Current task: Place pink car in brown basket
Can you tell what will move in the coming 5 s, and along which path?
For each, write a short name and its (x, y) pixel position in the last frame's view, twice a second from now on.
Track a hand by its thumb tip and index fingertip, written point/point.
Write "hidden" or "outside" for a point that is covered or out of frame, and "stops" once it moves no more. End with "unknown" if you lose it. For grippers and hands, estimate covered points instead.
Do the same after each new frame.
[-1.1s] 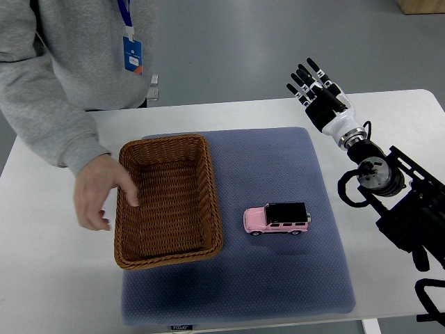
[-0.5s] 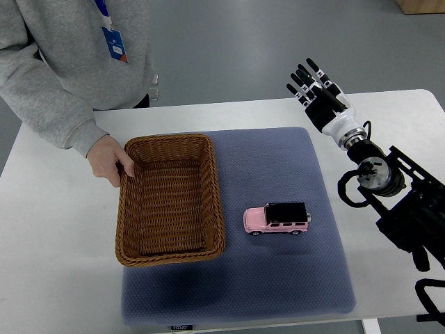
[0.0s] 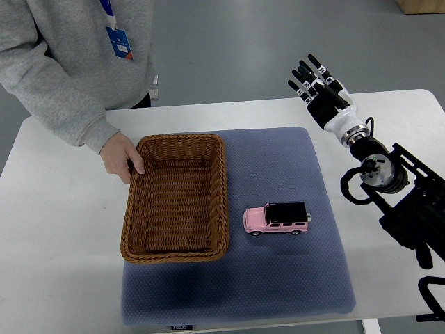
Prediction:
pink toy car with black roof: (277, 219) (277, 219) (277, 219) (277, 219) (277, 219) (279, 213) (285, 177) (249, 150) (200, 166) (188, 181) (184, 192)
human hand: (143, 172)/(128, 183) (118, 155)/(124, 175) outside outside outside outside outside outside outside outside outside
white and black robot hand: (316, 86)/(310, 56) (281, 119)/(275, 73) (326, 211)/(289, 168) (310, 225)/(280, 182) (297, 233)/(273, 193) (293, 226)/(276, 195) (301, 187)/(285, 157) (268, 161)/(252, 130) (216, 174)/(201, 145) (205, 184)/(188, 153) (204, 179)/(180, 145)

